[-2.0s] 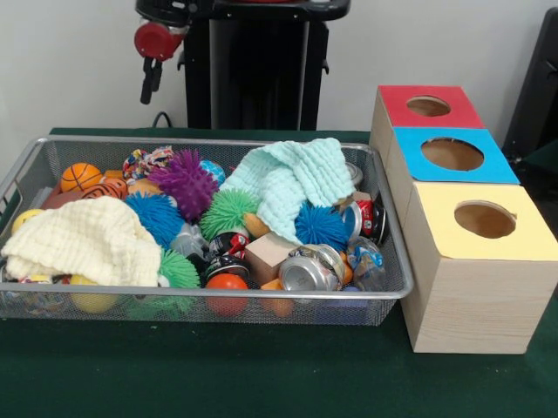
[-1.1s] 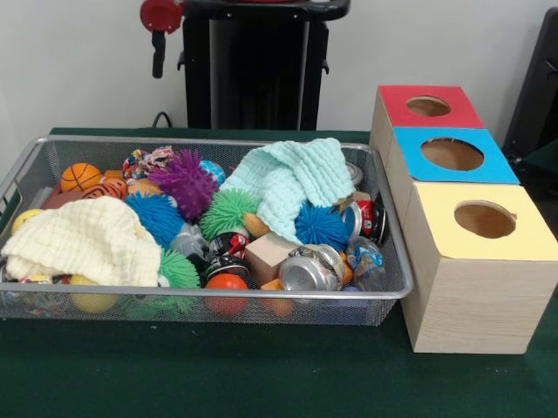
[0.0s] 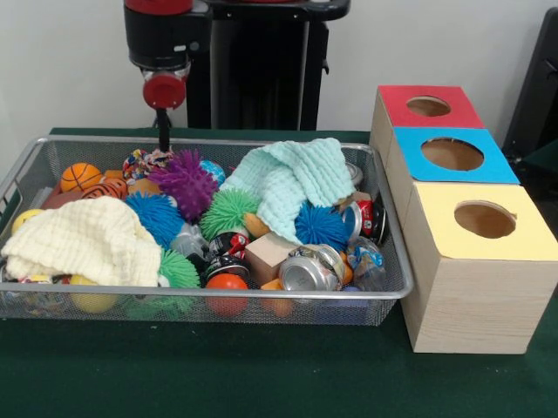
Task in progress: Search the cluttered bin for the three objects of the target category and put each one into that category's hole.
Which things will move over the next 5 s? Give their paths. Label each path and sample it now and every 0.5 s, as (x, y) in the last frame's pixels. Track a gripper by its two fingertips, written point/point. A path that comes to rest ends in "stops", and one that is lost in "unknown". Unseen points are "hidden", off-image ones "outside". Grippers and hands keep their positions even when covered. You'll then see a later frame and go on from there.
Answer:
purple spiky toy: (185, 184) (189, 188) (194, 195) (197, 196) (199, 196) (201, 201) (194, 196) (189, 190) stops
gripper: (160, 146)/(156, 131) (168, 172)/(163, 156) (178, 181)/(172, 165) (183, 179)/(179, 162) (185, 177)/(181, 159) (194, 182)/(191, 164) (209, 189)/(209, 171) (219, 200)/(219, 181) (223, 212)/(222, 193) (255, 231)/(254, 211) (298, 246)/(298, 226)

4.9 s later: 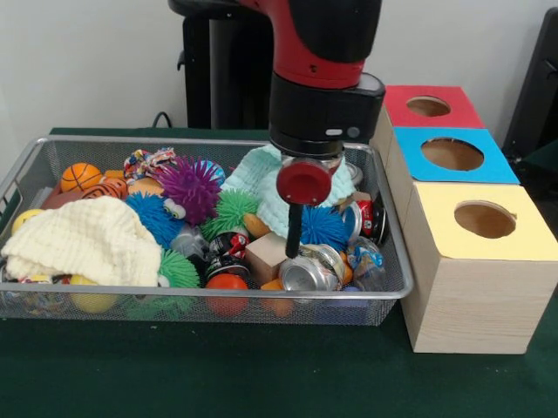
gripper: (291, 243)/(291, 224) (334, 255)/(337, 236) (361, 243)/(373, 228) (336, 208)/(356, 197) (304, 174)/(329, 165) (305, 168)/(331, 160) (339, 183)/(367, 173) (358, 198)/(387, 189) (352, 215)/(380, 207) (344, 230)/(372, 223) (347, 249)/(376, 244)

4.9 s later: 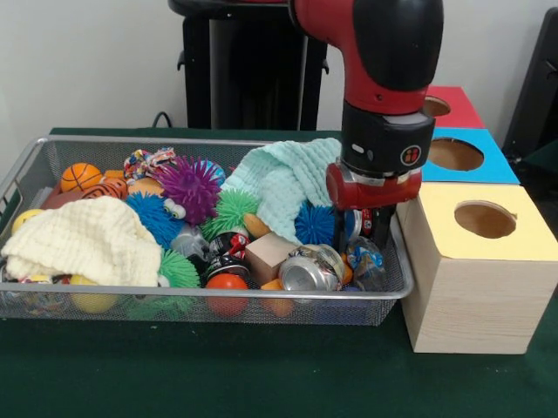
crushed clear plastic bottle: (367, 266) (362, 271) (358, 273) (360, 273) (357, 272) (366, 254) (398, 226) (411, 183) (419, 141) (418, 91) (431, 72)
gripper: (348, 246)/(376, 240) (341, 266)/(371, 264) (339, 269)/(368, 268) (354, 265)/(362, 264) (350, 263)/(357, 262) (360, 242)/(365, 241) (395, 203)/(400, 203) (404, 162)/(409, 161) (412, 128)/(417, 127) (408, 73)/(414, 72) (421, 47)/(426, 45)

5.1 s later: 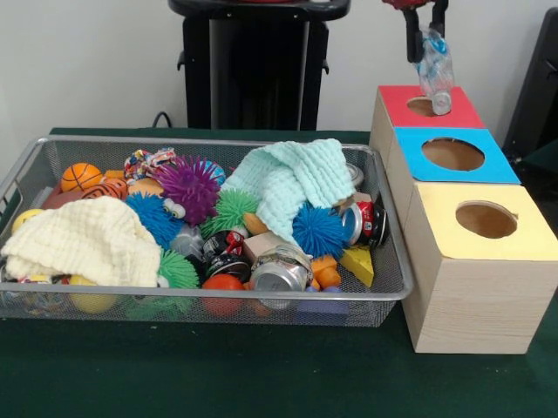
crushed clear plastic bottle: (434, 70) (428, 76) (401, 73) (387, 67) (394, 50) (405, 51) (414, 68) (423, 87) (447, 112) (460, 120) (459, 95)
gripper: (425, 49)/(430, 47) (418, 57)/(422, 55) (393, 54)/(397, 52) (379, 47)/(383, 45) (385, 26)/(388, 24) (402, 27)/(405, 25) (410, 48)/(413, 46) (420, 68)/(423, 66) (443, 91)/(446, 89) (460, 101)/(463, 98) (461, 73)/(463, 71)

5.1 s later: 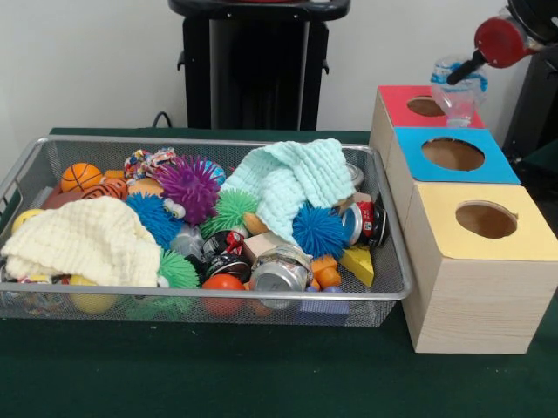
crushed clear plastic bottle: (459, 89) (427, 70) (414, 69) (405, 70) (425, 72) (456, 80) (460, 88) (456, 97) (444, 119) (450, 134) (458, 155)
gripper: (453, 66)/(456, 64) (425, 49)/(428, 47) (411, 48)/(414, 46) (402, 49)/(405, 47) (418, 50)/(421, 48) (456, 56)/(459, 54) (458, 66)/(460, 64) (453, 77)/(456, 75) (437, 101)/(439, 99) (449, 115)/(451, 112) (457, 144)/(460, 141)

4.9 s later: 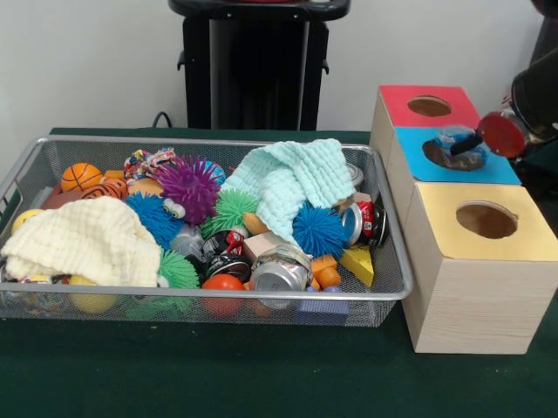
crushed clear plastic bottle: (460, 153) (448, 163) hidden hidden hidden hidden hidden hidden hidden hidden hidden
gripper: (460, 139)/(462, 137) (446, 155)/(451, 149) (441, 160)/(457, 143) (449, 155)/(464, 138) (456, 131)/(472, 114) (449, 73)/(468, 59) (389, 45)/(418, 38) (286, 55)/(317, 48) (279, 69)/(303, 58) (269, 74)/(290, 61) (224, 57)/(245, 45)

